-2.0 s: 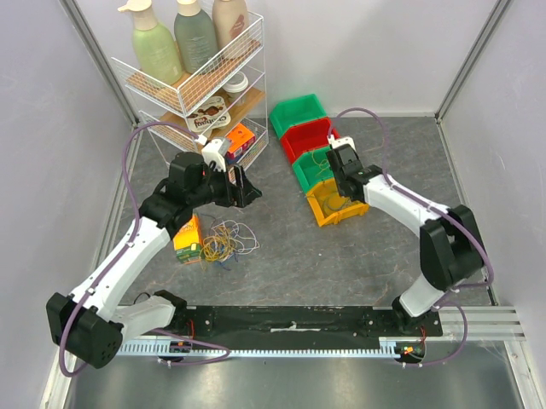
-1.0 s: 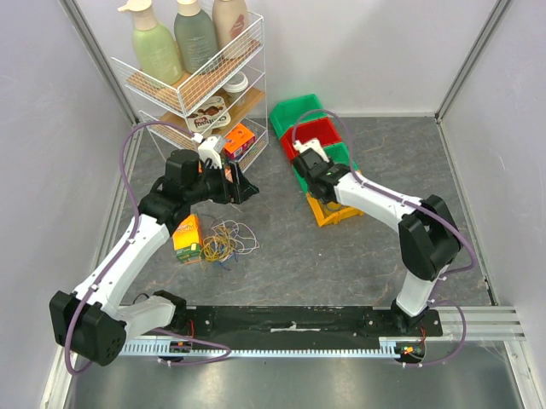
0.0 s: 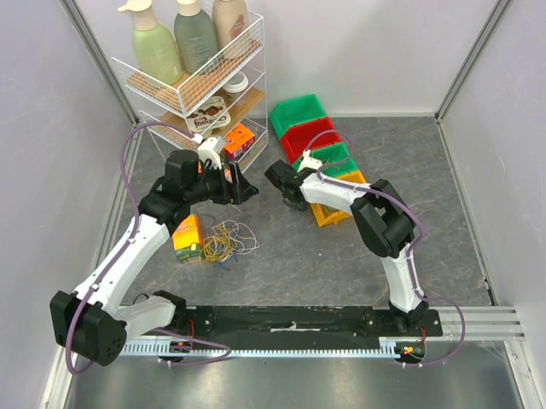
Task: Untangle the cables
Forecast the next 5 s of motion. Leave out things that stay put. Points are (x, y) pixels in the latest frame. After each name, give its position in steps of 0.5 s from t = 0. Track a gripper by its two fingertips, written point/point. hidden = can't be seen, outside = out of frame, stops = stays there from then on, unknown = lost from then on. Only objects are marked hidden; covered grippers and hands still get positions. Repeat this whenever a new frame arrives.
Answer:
robot's right gripper: (298, 203)/(302, 204) (310, 201)/(310, 201) (342, 192)/(342, 192) (325, 170)/(340, 168) (309, 164)/(319, 160) (314, 164)/(314, 164) (315, 168)/(324, 166) (325, 179)/(334, 177) (325, 189)/(325, 189) (327, 194)/(333, 191) (332, 196)/(332, 196)

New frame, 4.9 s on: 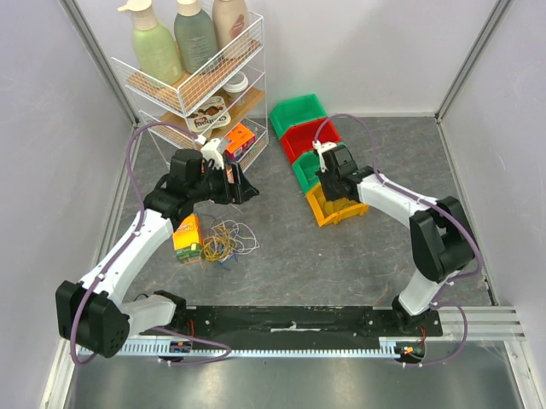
blue cable: (224, 248) (224, 248) (224, 248) (224, 248) (224, 250) (237, 243) (242, 239) (232, 223) (179, 166) hidden (261, 197)
white cable: (240, 238) (240, 238) (240, 238) (240, 238) (241, 239) (246, 230) (246, 226) (248, 227) (259, 236) (265, 238) (268, 233)
white cable: (226, 237) (226, 237) (226, 237) (226, 237) (226, 239) (233, 239) (236, 238) (232, 229) (220, 242) (209, 265) (204, 267)
coiled yellow cable: (218, 245) (218, 245) (218, 245) (218, 245) (219, 247) (229, 251) (232, 250) (231, 244) (218, 265) (209, 290) (207, 290)
thin purple cable: (227, 242) (227, 242) (227, 242) (227, 242) (227, 243) (236, 243) (240, 242) (236, 233) (223, 249) (214, 271) (211, 271)
robot's left gripper: (239, 190)/(257, 192) (239, 190)/(257, 192) (239, 191)/(257, 192) (235, 208)/(255, 207) (228, 240)/(246, 238) (243, 230)/(246, 230) (242, 238)/(242, 238) (231, 202)/(231, 202) (164, 143)/(164, 143) (185, 123)/(185, 123) (254, 177)/(254, 177)
robot's right gripper: (330, 194)/(330, 194) (344, 203)/(344, 203) (351, 195)/(351, 195) (336, 189)/(348, 184) (284, 221)/(294, 215) (270, 233)/(278, 229) (256, 226)/(263, 223) (269, 222)/(269, 222) (277, 224)/(277, 224) (283, 221)/(284, 220) (286, 198)/(307, 181)

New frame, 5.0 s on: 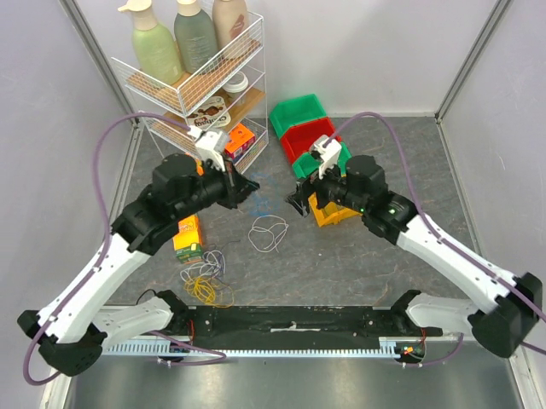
blue cable: (261, 197) (271, 213) (266, 219) (267, 215) (314, 205) (339, 199) (340, 199) (340, 199) (340, 199) (340, 199) hidden
white cable: (268, 233) (268, 233) (268, 233) (268, 233) (268, 233) (268, 233) (268, 233) (268, 233) (269, 233) (267, 232) (277, 221)
white cable: (204, 267) (204, 267) (204, 267) (204, 267) (204, 267) (204, 267) (204, 267) (208, 262) (215, 254) stops
robot's left gripper: (259, 184)/(259, 184) (276, 197)/(276, 197) (275, 193)/(275, 193) (266, 189)/(274, 190) (221, 190)/(244, 189) (211, 238)/(237, 230) (204, 254)/(230, 242) (222, 248)/(222, 248) (226, 234)/(226, 234) (223, 237)/(223, 237) (231, 227)/(249, 222)
robot's right gripper: (285, 197)/(305, 178) (271, 207)/(282, 182) (261, 211)/(268, 201) (267, 200)/(267, 200) (323, 171)/(323, 171) (344, 196)/(344, 196) (336, 193)/(354, 191) (284, 217)/(299, 208) (272, 231)/(289, 219) (279, 225)/(282, 223) (290, 202)/(290, 202)

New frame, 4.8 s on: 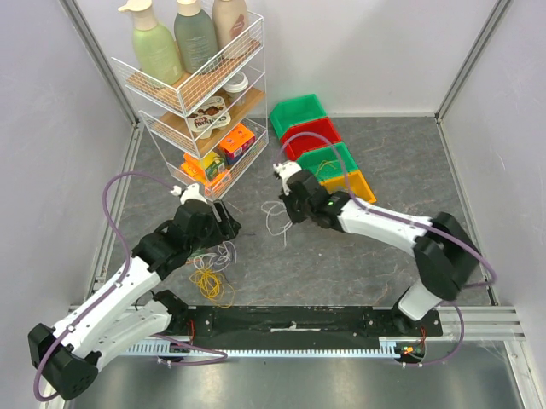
white cable: (277, 219) (276, 226) (290, 174) (299, 149) (306, 131) (304, 144) (305, 140) (308, 136) (308, 141) stops
robot's left gripper: (220, 232)/(239, 225) (253, 223)/(268, 221) (247, 217)/(262, 216) (238, 225)/(255, 224) (237, 225)/(254, 223) (235, 228)/(252, 226) (221, 244)/(241, 238) (220, 242)/(239, 236) (223, 241)/(242, 236) stops
robot's right gripper: (290, 211)/(290, 211) (287, 208)/(287, 208) (299, 174)/(299, 174) (324, 123)/(324, 123) (324, 117)/(324, 117) (319, 145)/(319, 145) (318, 128)/(318, 128) (317, 119)/(317, 119) (321, 141)/(321, 141) (320, 142)/(327, 142) (318, 148)/(324, 148)

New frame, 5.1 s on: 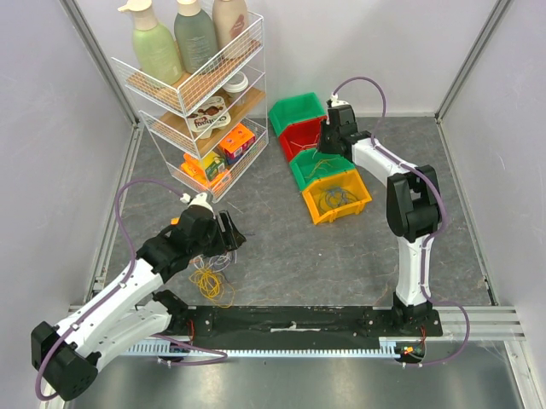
white cable: (214, 258) (214, 258) (214, 258) (215, 256) (226, 242) (242, 218) (235, 182) (231, 148) (217, 150) (223, 174) (230, 164)
coiled yellow cable: (210, 285) (210, 285) (210, 285) (210, 285) (214, 280) (223, 270) stops
thin purple cable: (217, 262) (217, 262) (217, 262) (218, 260) (224, 252) (240, 237) (244, 226) (251, 207) (248, 210) (227, 212) (247, 197)
robot's left gripper: (225, 244)/(243, 239) (226, 244)/(245, 239) (218, 245)/(242, 237) (219, 250)/(226, 248) (236, 216)/(236, 216) (242, 189)/(242, 189) (207, 137)/(207, 137) (227, 116)/(227, 116) (188, 97)/(188, 97) (212, 106)/(212, 106) (202, 108)/(202, 108)
robot's right gripper: (319, 148)/(322, 148) (314, 136)/(314, 136) (312, 134)/(319, 134) (268, 212)/(280, 205) (267, 232)/(277, 221) (248, 227)/(258, 215) (250, 234)/(250, 234) (261, 241)/(269, 236) (269, 229)/(286, 215) (258, 208)/(273, 190) (249, 194)/(263, 179)

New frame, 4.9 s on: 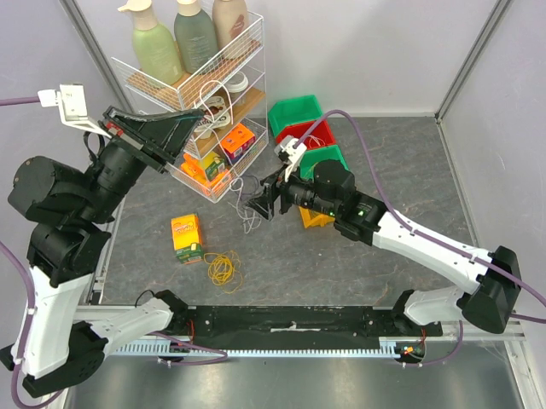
white cable: (231, 163) (219, 174) (225, 176) (241, 205) (263, 226) (267, 251) stops
thin purple cable: (248, 194) (233, 217) (237, 215) (252, 195) (277, 167) (314, 116) (316, 112) (313, 95) (303, 89) (295, 100) (284, 112)
robot's left gripper: (203, 108)/(203, 108) (202, 109)/(202, 109) (197, 113)/(197, 113) (232, 168)/(232, 168) (229, 240)/(229, 240) (225, 239)/(225, 239) (226, 223)/(226, 223) (233, 226)/(233, 226) (234, 232)/(234, 232) stops
robot's right gripper: (246, 199)/(260, 182) (241, 201)/(250, 188) (228, 200)/(235, 189) (248, 167)/(248, 167) (276, 127)/(276, 127) (325, 90)/(325, 90) (329, 104)/(329, 104) (324, 74)/(324, 74) (310, 83)/(310, 83) (307, 97)/(307, 97) (305, 96)/(319, 96)

